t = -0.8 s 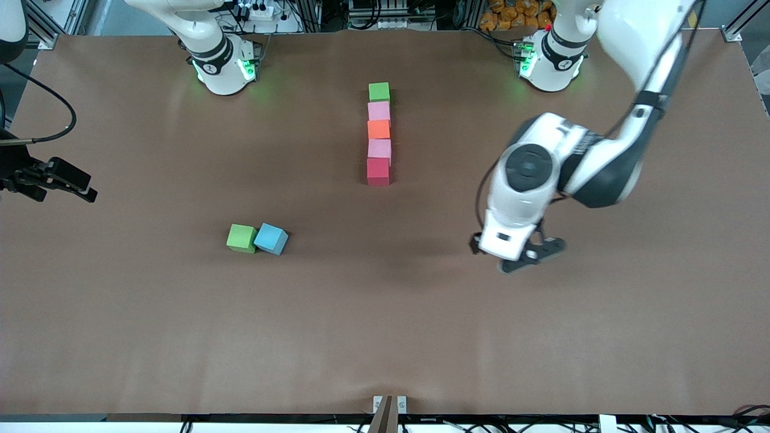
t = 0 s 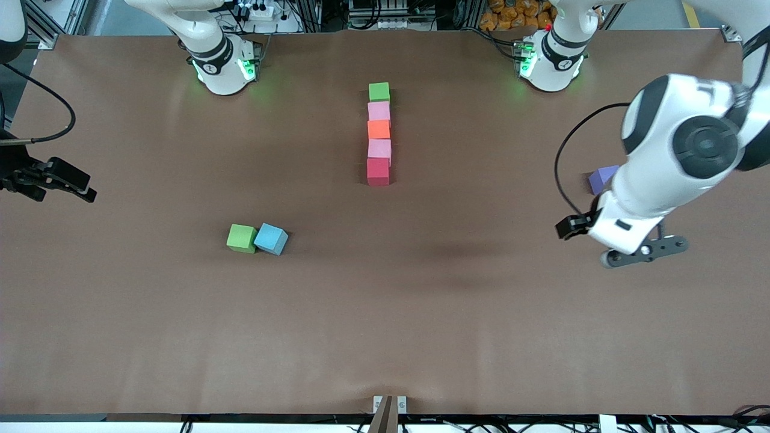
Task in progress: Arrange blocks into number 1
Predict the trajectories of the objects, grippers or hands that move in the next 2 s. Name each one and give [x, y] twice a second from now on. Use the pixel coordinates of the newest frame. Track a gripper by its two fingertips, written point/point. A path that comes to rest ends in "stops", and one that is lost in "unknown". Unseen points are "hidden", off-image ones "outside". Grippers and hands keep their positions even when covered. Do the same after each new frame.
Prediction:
robot's left gripper: [567, 236]/[610, 226] [630, 202]/[679, 194] [658, 158]/[711, 156] [653, 145]/[707, 148] [653, 146]/[706, 149]

